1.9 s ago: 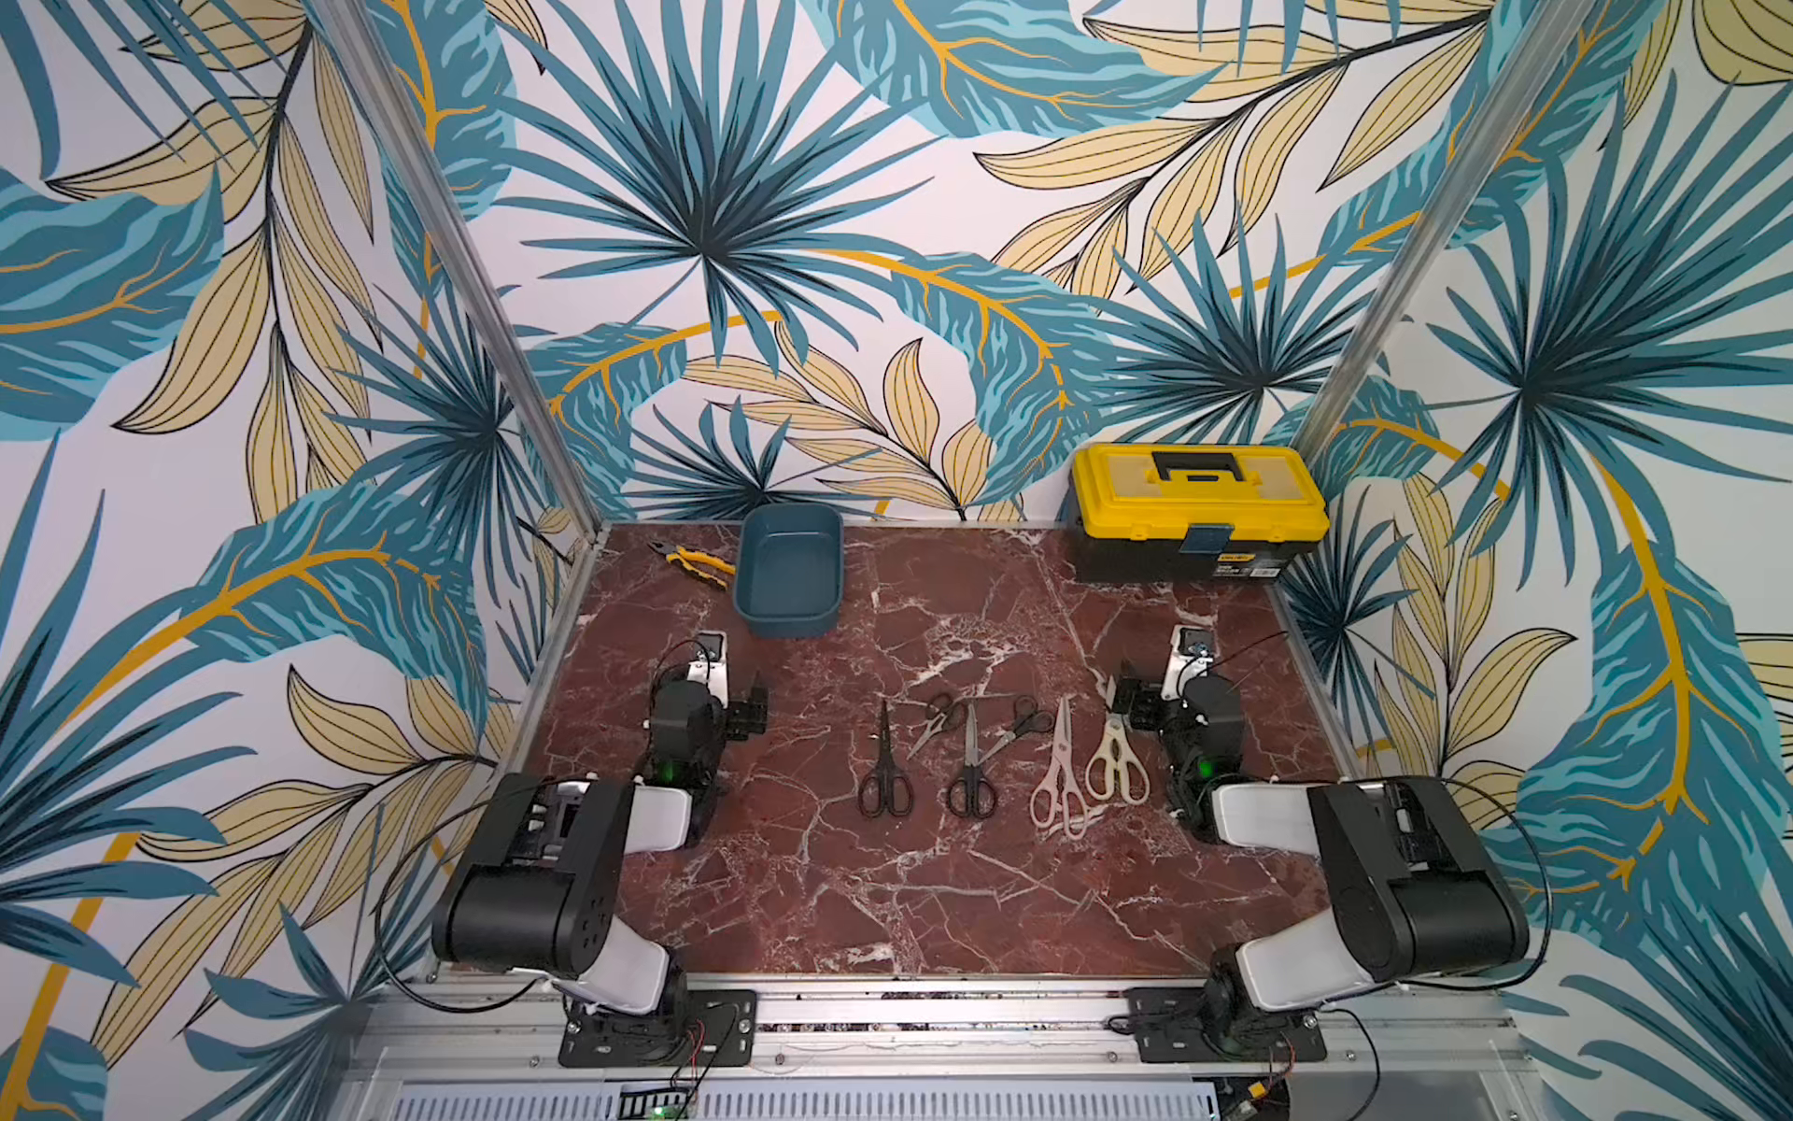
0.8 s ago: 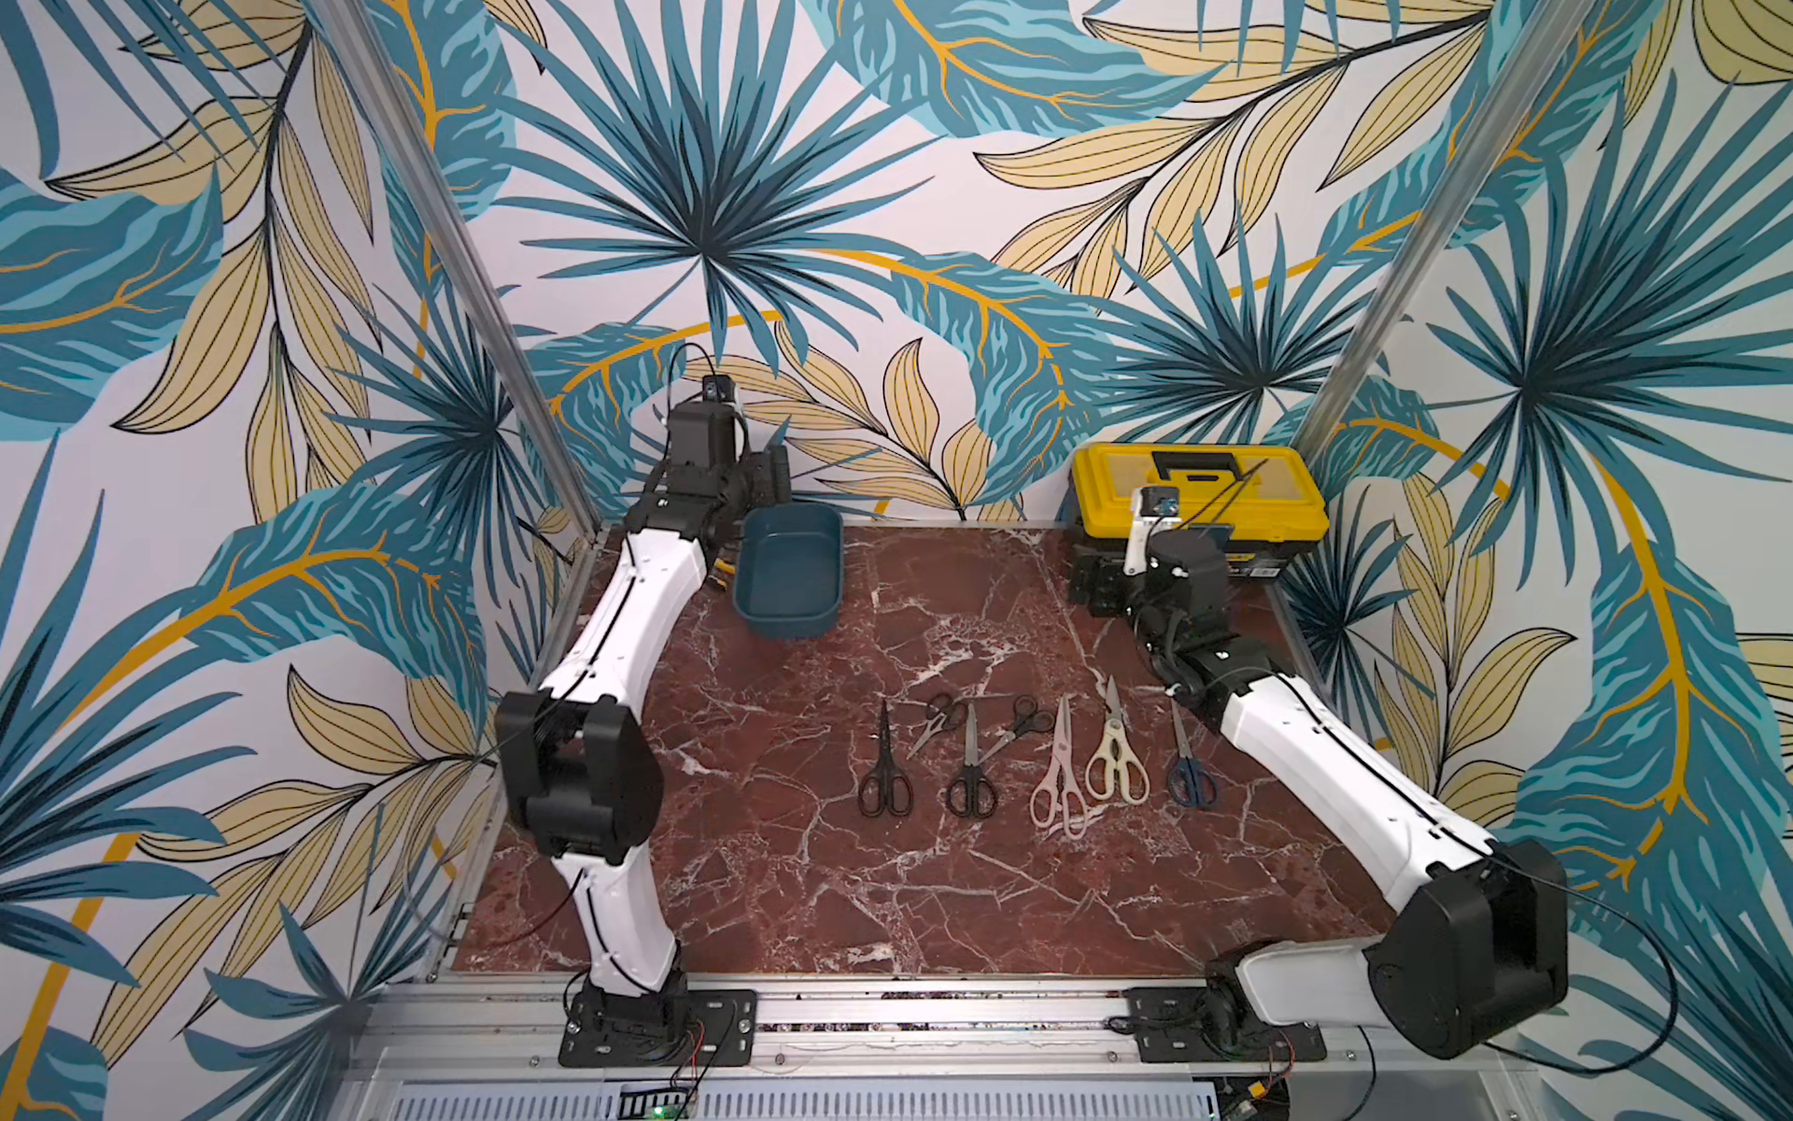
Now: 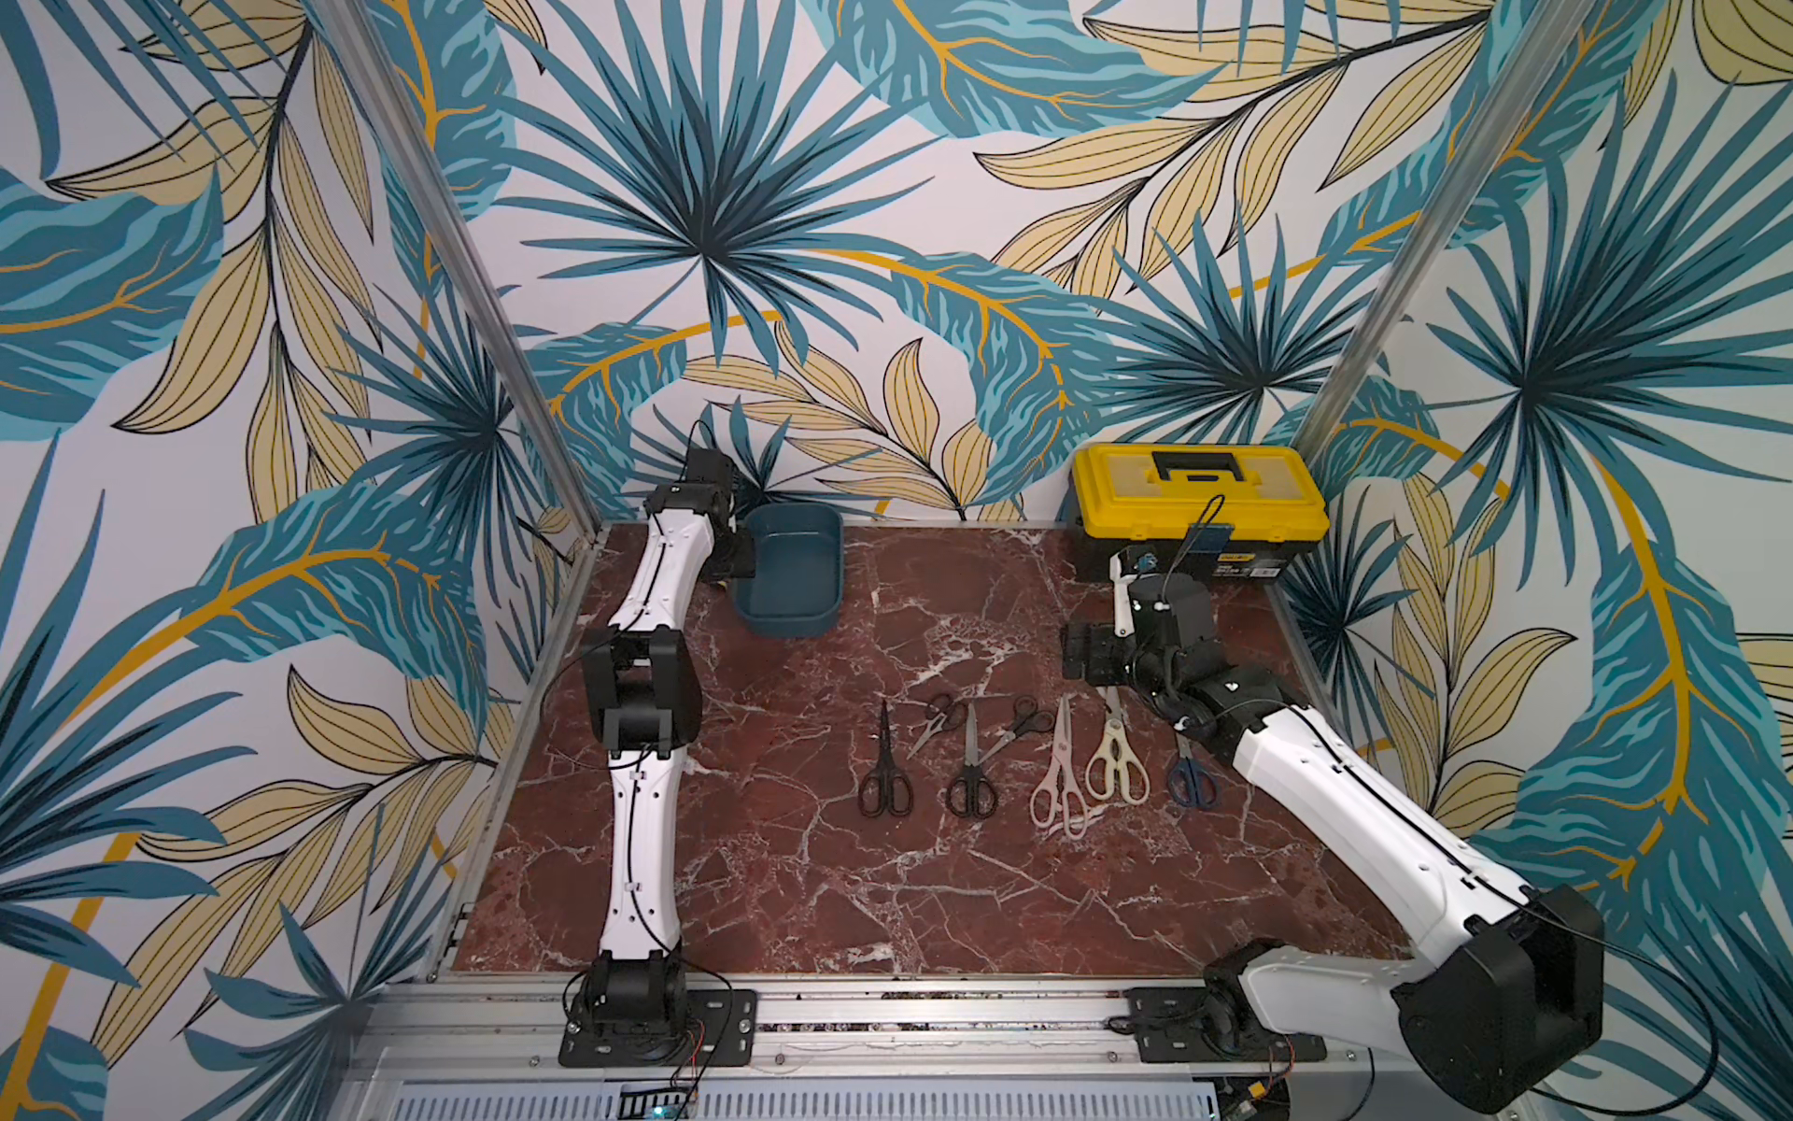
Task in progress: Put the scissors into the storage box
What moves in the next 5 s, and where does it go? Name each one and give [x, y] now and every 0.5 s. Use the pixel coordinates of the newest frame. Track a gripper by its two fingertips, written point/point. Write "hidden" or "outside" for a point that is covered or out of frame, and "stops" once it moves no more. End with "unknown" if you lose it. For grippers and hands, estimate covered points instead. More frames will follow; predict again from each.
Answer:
teal storage box: [790, 566] [790, 566] [787, 583] [792, 704] [791, 725] stops
robot's left gripper: [715, 571]/[749, 569] [740, 573]/[752, 573] [736, 579]/[741, 579] [730, 714]/[735, 713] [736, 730]/[741, 730] [701, 709]/[744, 705] [838, 735]/[887, 739] [868, 771]/[906, 775] [875, 789]/[906, 790] stops
robot's right gripper: [1063, 633]/[1135, 631] [1062, 635]/[1135, 632] [1062, 640]/[1137, 636] [1052, 652]/[1124, 647] [1038, 659]/[1107, 653] [1039, 662]/[1108, 655] [1031, 708]/[1097, 690] [999, 750]/[1057, 718] [1005, 749]/[1066, 718] [1012, 744]/[1077, 714] [1017, 736]/[1084, 710]

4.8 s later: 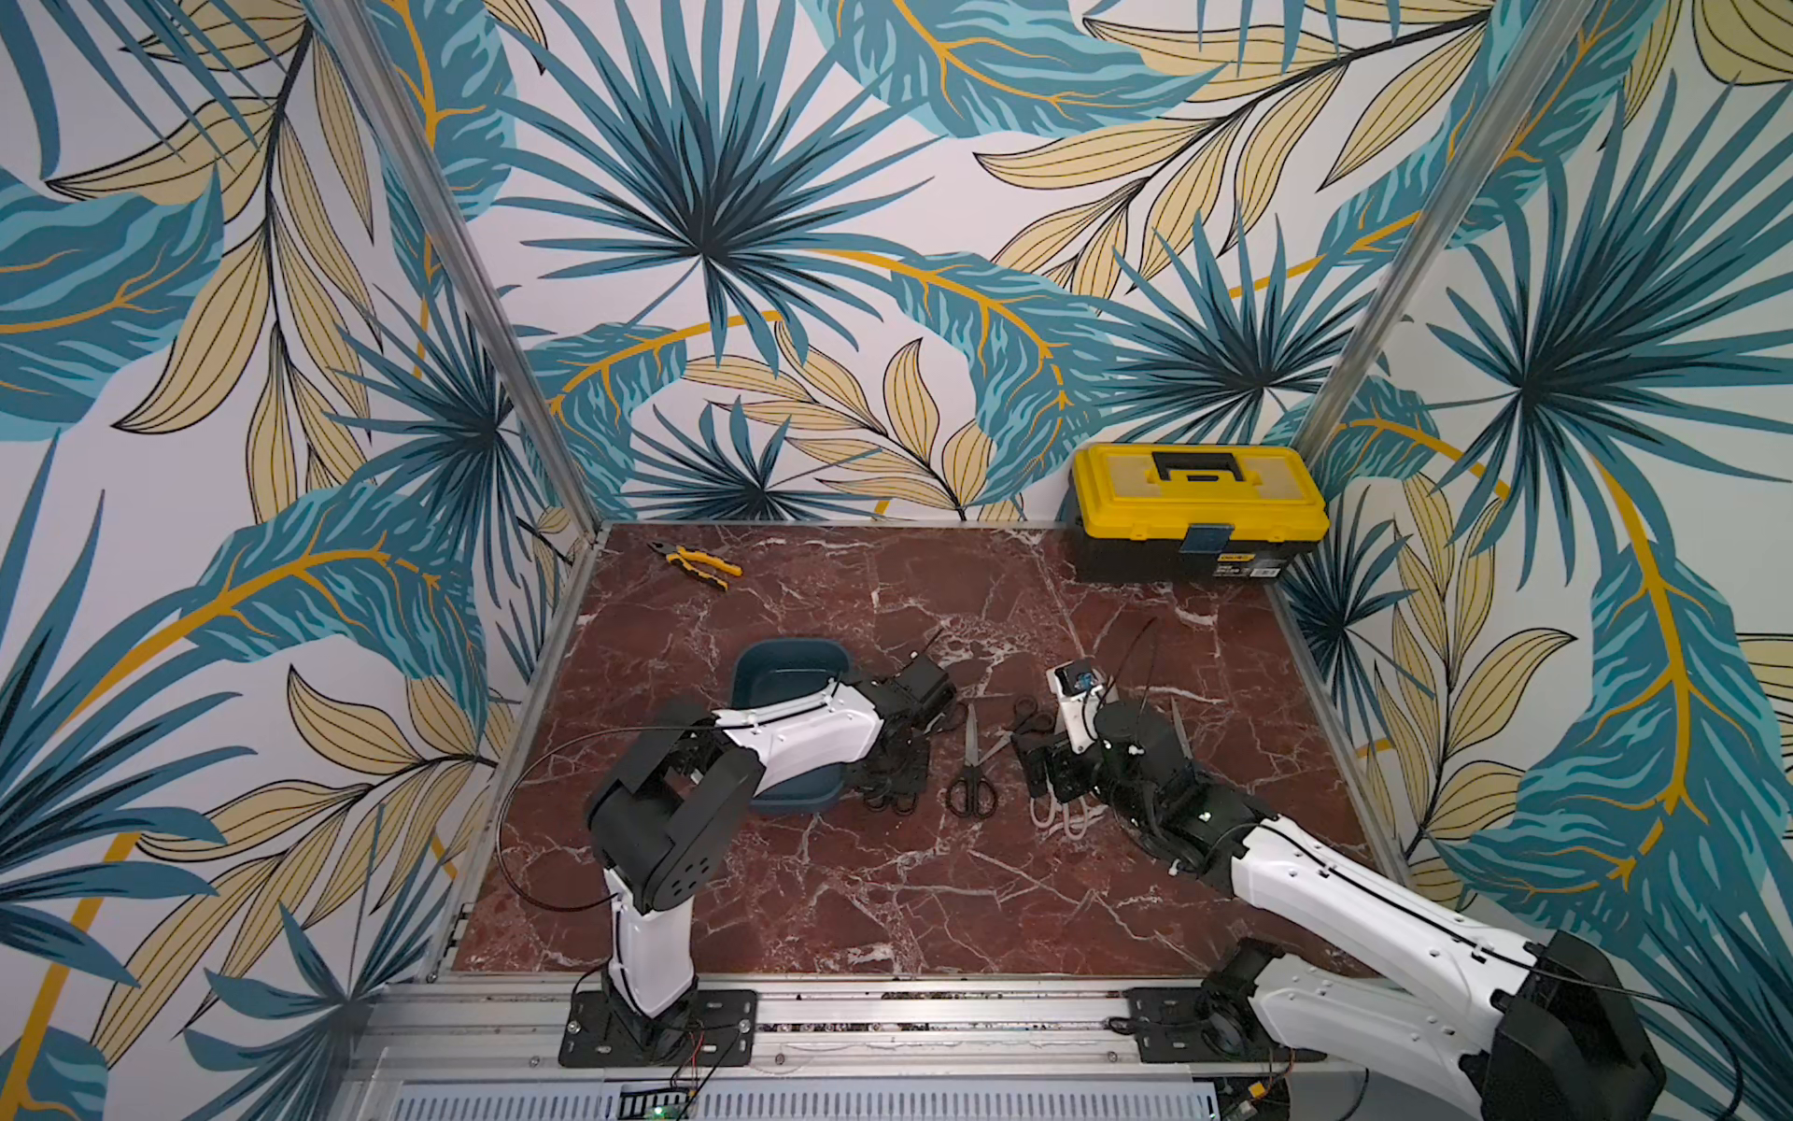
large all-black scissors: [888, 762] [851, 755] [815, 747] [795, 746] [798, 754] [798, 754] hidden hidden hidden hidden hidden
robot's left gripper: [888, 787]/[901, 789] [893, 748]/[907, 750] [780, 740]/[794, 739] [793, 764]/[806, 764] [778, 742]/[814, 745] [929, 656]/[961, 665] [941, 699]/[968, 710] [941, 704]/[964, 714] stops

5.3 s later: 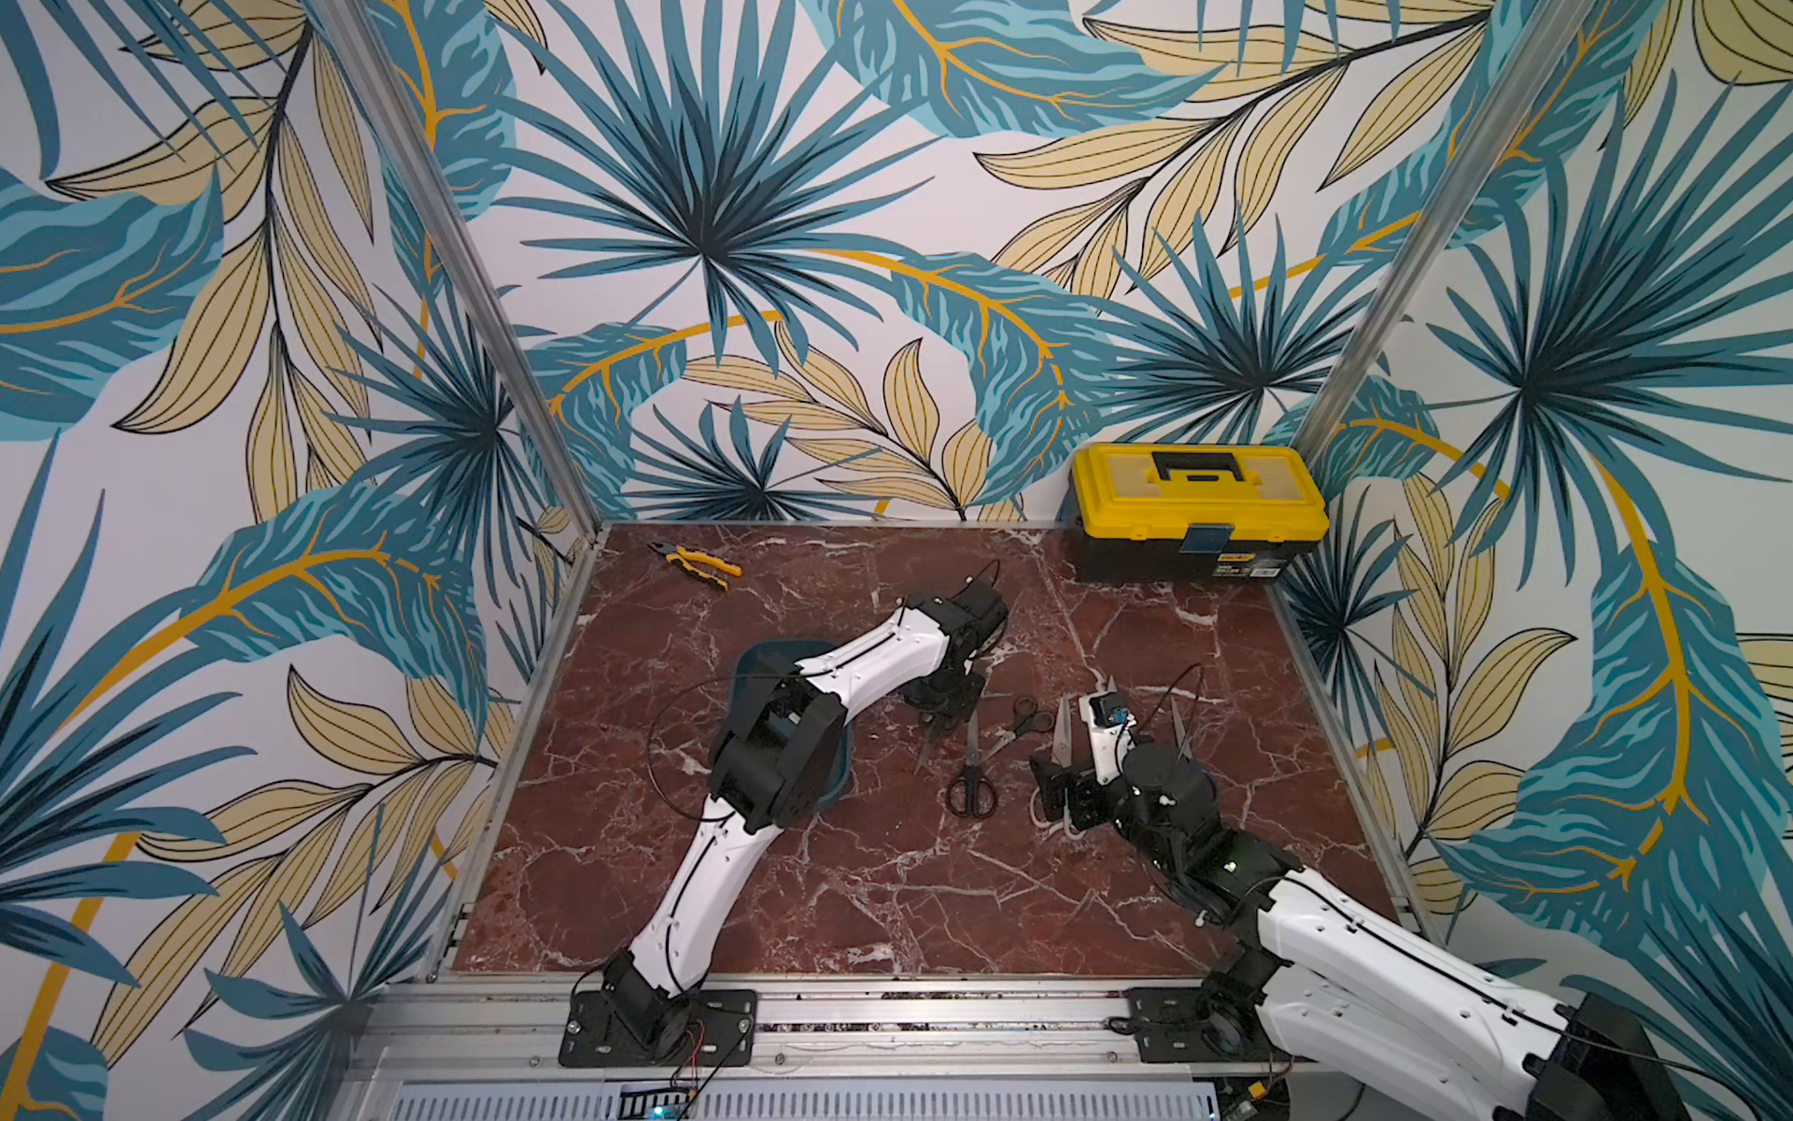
small black scissors: [936, 720] [901, 693] [812, 720] [778, 742] [779, 748] [779, 748] hidden hidden hidden hidden hidden
robot's left gripper: [938, 712]/[947, 715] [909, 672]/[918, 675] [772, 703]/[782, 704] [778, 718]/[788, 719] [770, 701]/[807, 705] [915, 659]/[952, 669] [960, 773]/[993, 781] [954, 787]/[981, 794] [957, 793]/[980, 800] stops
robot's right gripper: [1032, 759]/[1099, 738] [1031, 761]/[1098, 739] [1016, 772]/[1078, 744] [1013, 777]/[1073, 748] [1013, 777]/[1073, 748] [1038, 756]/[1104, 732] [1067, 770]/[1135, 754] stops

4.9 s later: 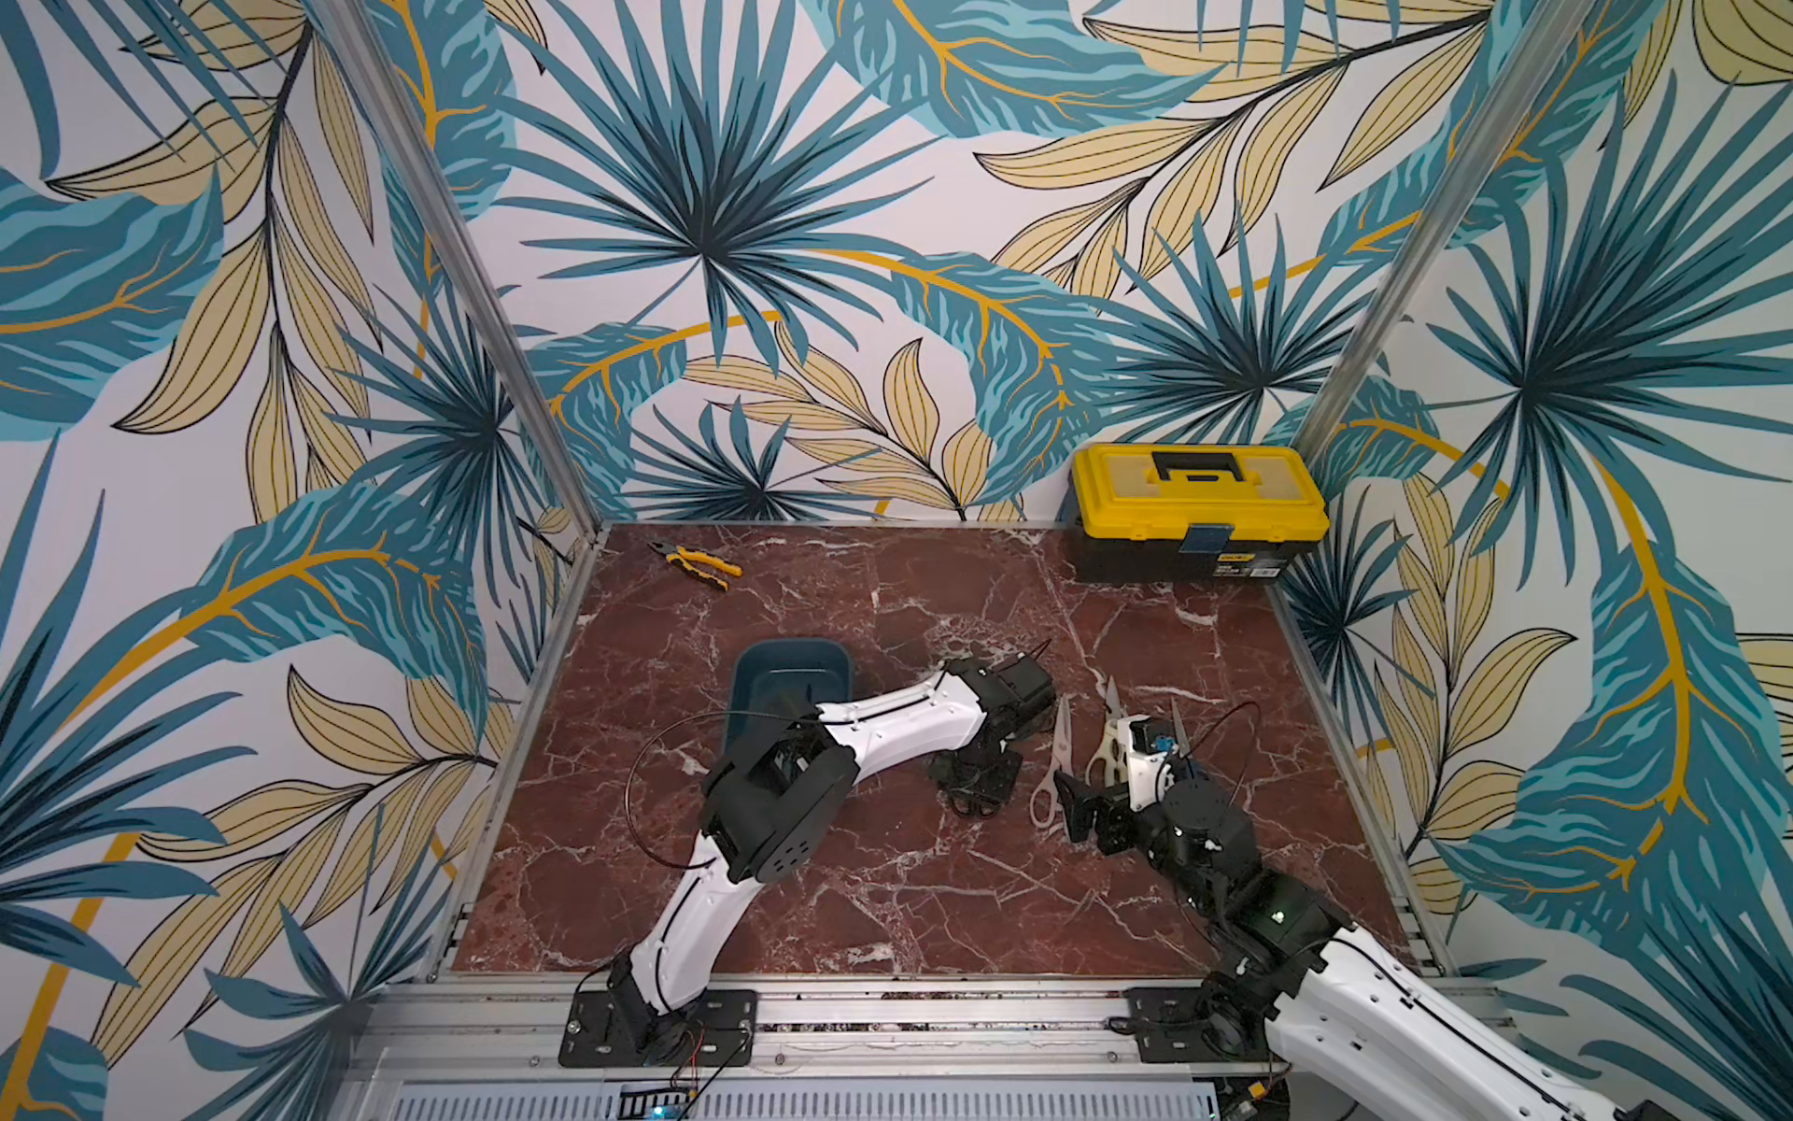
black-handled scissors with silver blades: [969, 768] [967, 762] [953, 730] [820, 687] [806, 712] [807, 734] [812, 740] [812, 740] hidden [812, 740] [812, 740]
robot's left gripper: [965, 798]/[990, 807] [958, 787]/[969, 792] [942, 759]/[954, 764] [810, 694]/[823, 695] [795, 741]/[807, 742] [796, 755]/[814, 757] [805, 714]/[841, 718] [894, 663]/[936, 674] [974, 708]/[1008, 720] [1007, 704]/[1035, 713] [1013, 704]/[1039, 713]

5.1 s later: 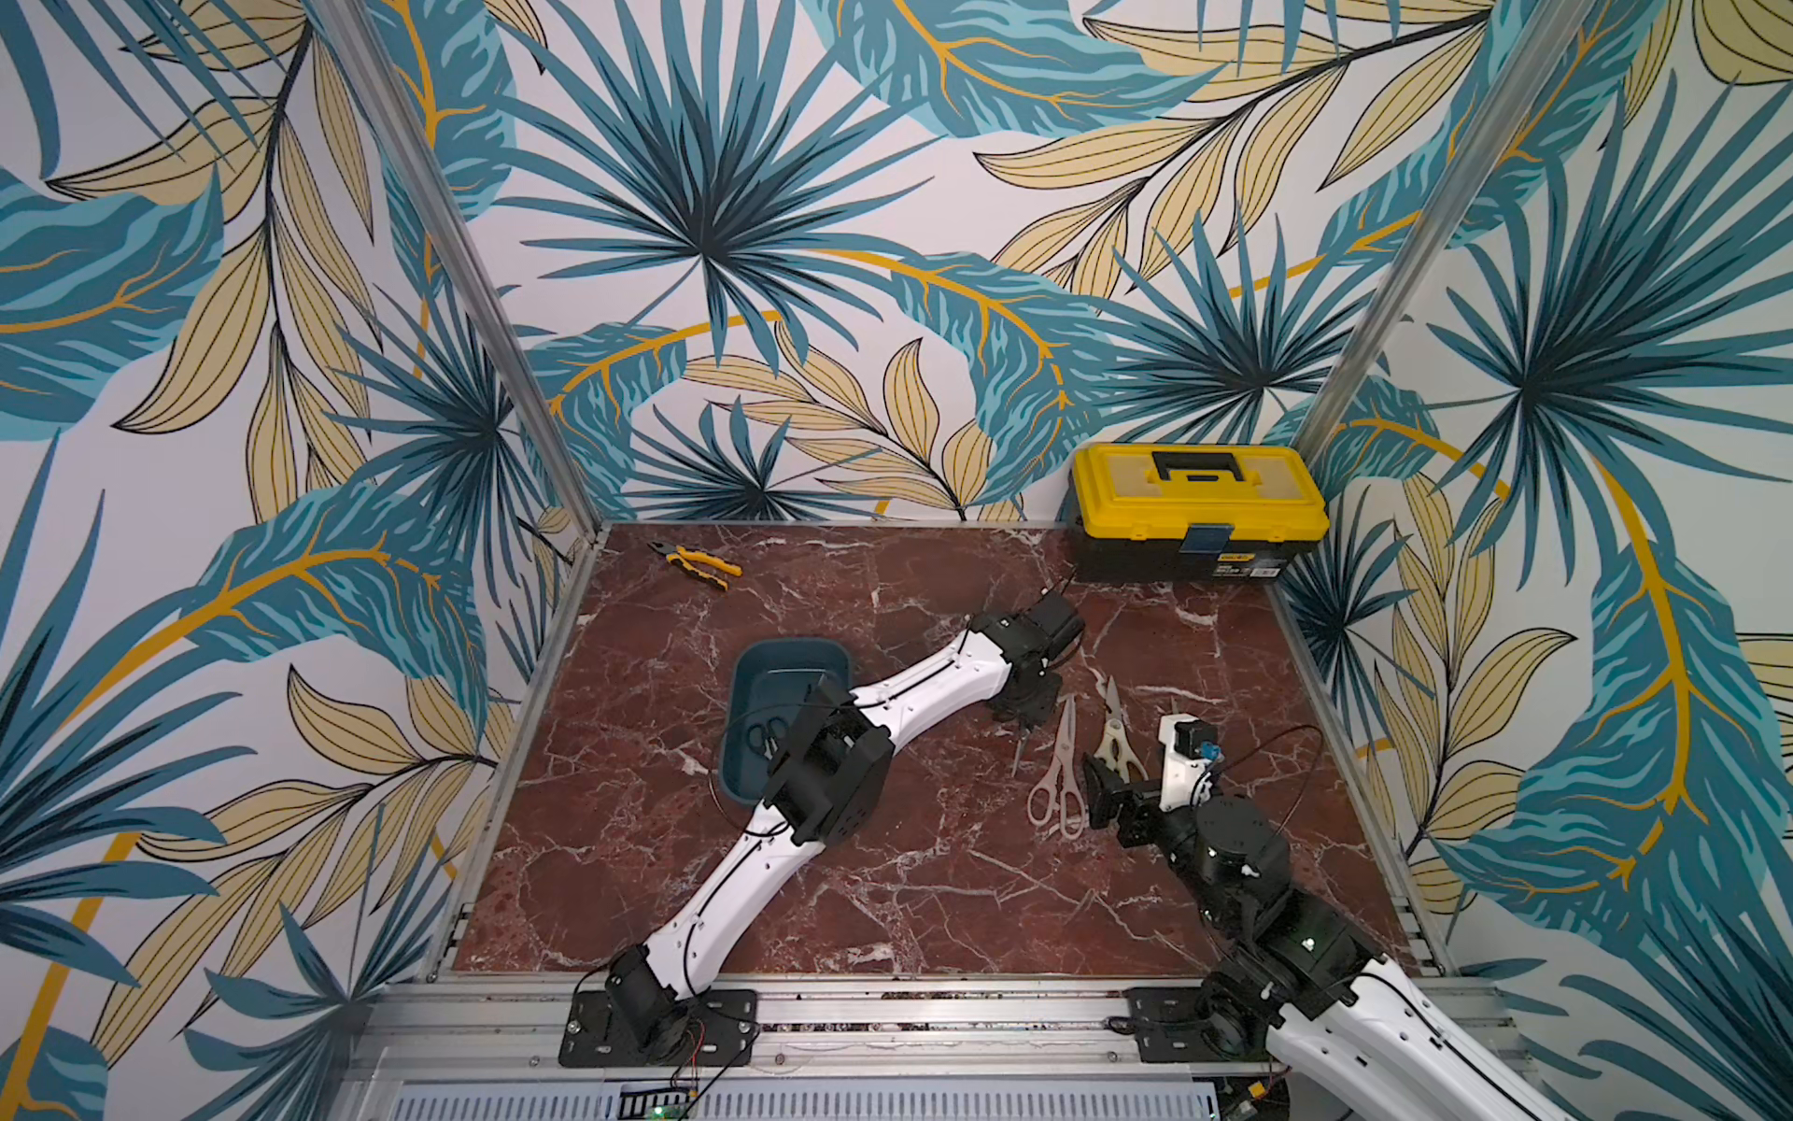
small black scissors: [1023, 726] [1023, 726] [1023, 726] [1023, 726] [1017, 726] [986, 723] [958, 703] [812, 703] [798, 734] stops
robot's left gripper: [1013, 704]/[1039, 713] [1026, 685]/[1054, 694] [1028, 694]/[1055, 703] [1025, 700]/[1045, 707] [1021, 701]/[1033, 705] [989, 705]/[998, 708] [960, 687]/[970, 690] [812, 668]/[823, 670] [793, 707]/[803, 708] [784, 702]/[812, 704] [775, 673]/[813, 673]
robot's right gripper: [1085, 757]/[1156, 749] [1084, 758]/[1155, 749] [1083, 758]/[1155, 749] [1083, 759]/[1154, 749] [1083, 759]/[1154, 749] [1081, 760]/[1152, 751] [1079, 761]/[1150, 752] [1044, 750]/[1112, 739] [1037, 778]/[1082, 778] [1039, 809]/[1074, 811] [1045, 807]/[1062, 808]

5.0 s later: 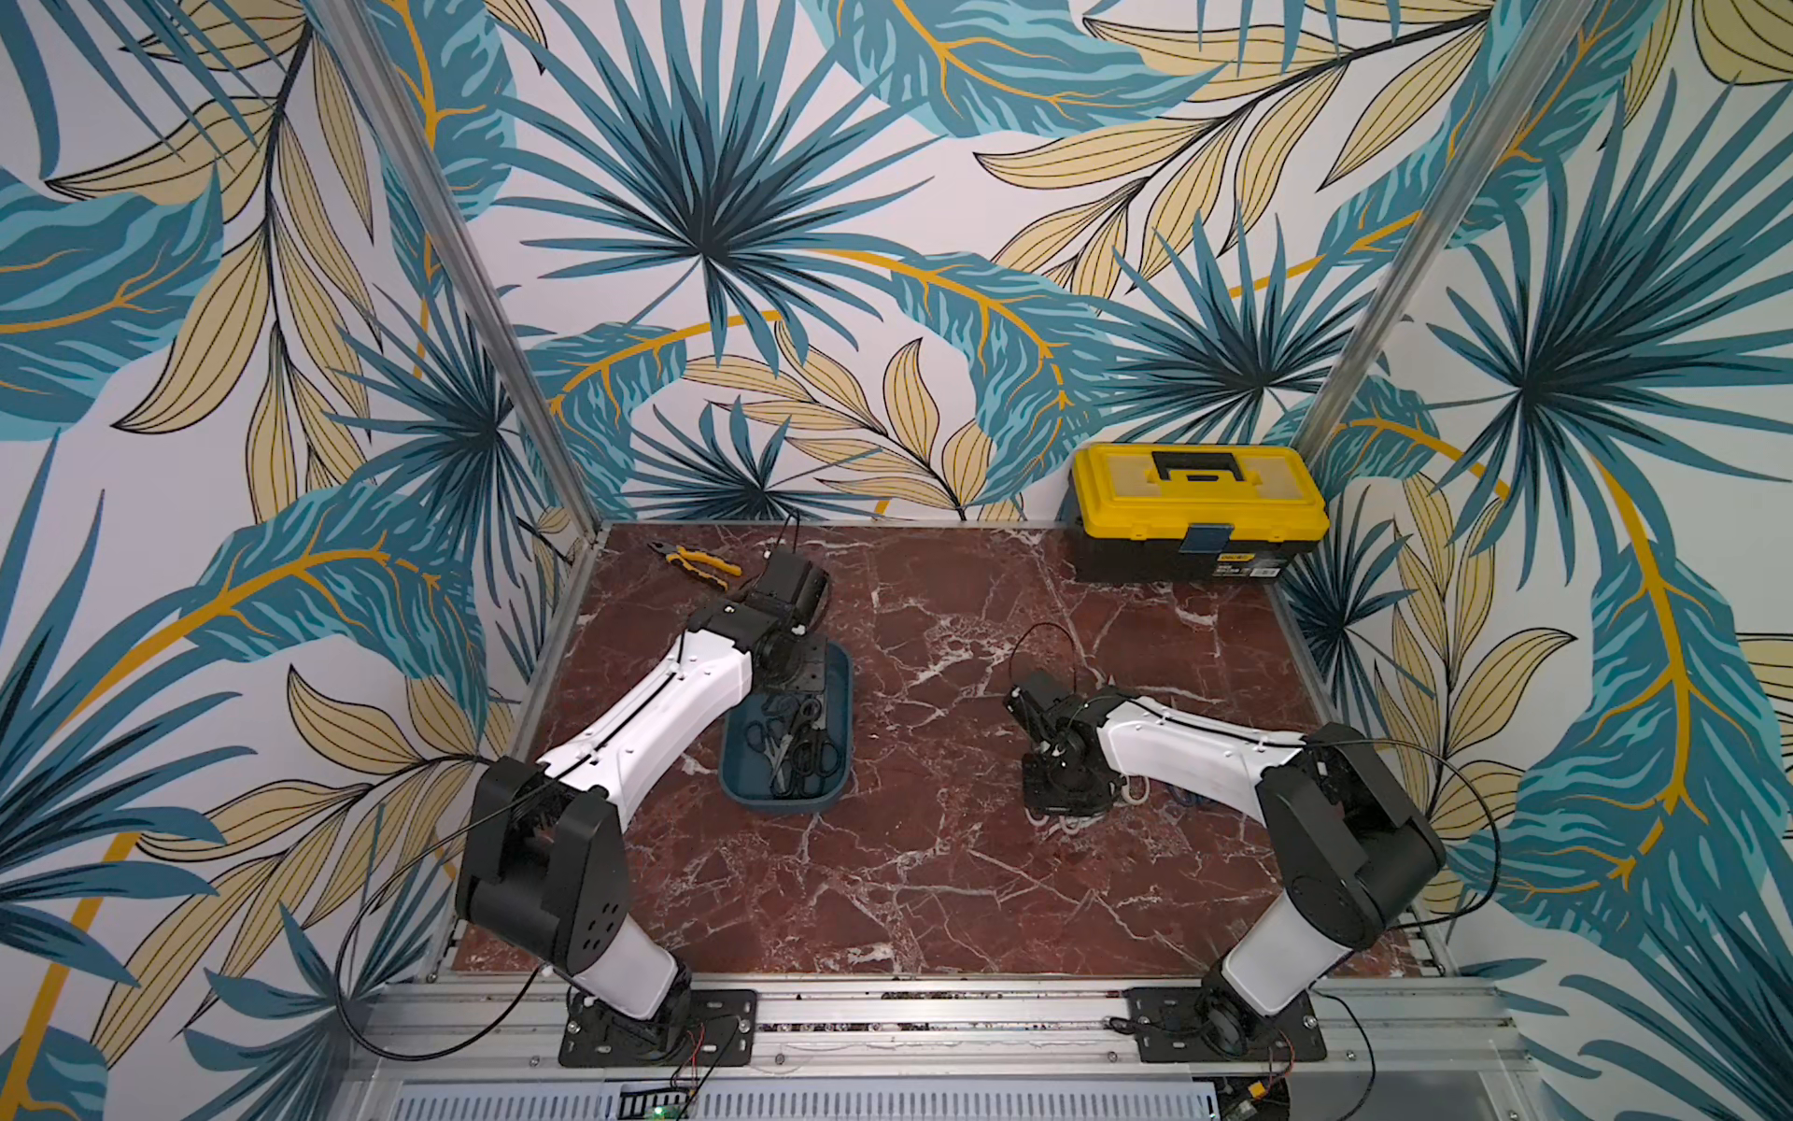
pink scissors: [1053, 771] [1025, 740] [865, 718] [794, 723] [793, 740] stops
cream scissors: [1115, 748] [1115, 748] [1115, 748] [1115, 748] [1115, 748] [1115, 748] [1115, 748] [1108, 748] [1082, 721] [995, 680] [863, 689]
robot's left gripper: [775, 673]/[813, 673] [753, 666]/[798, 660] [711, 690]/[755, 674] [676, 700]/[720, 679] [766, 666]/[815, 665] [967, 745]/[1008, 792] [966, 740]/[1007, 787] [955, 711]/[1001, 753] [832, 674]/[891, 682] [719, 675]/[781, 654] [675, 719]/[736, 687]
robot's right gripper: [1045, 807]/[1062, 808] [1017, 772]/[1034, 771] [853, 725]/[868, 721] [792, 745]/[821, 738] [957, 645]/[995, 648] [1087, 748]/[1127, 752] [1101, 770]/[1136, 777] [1098, 776]/[1122, 781] [1074, 759]/[1097, 763] [988, 699]/[1011, 698] [844, 729]/[866, 724]

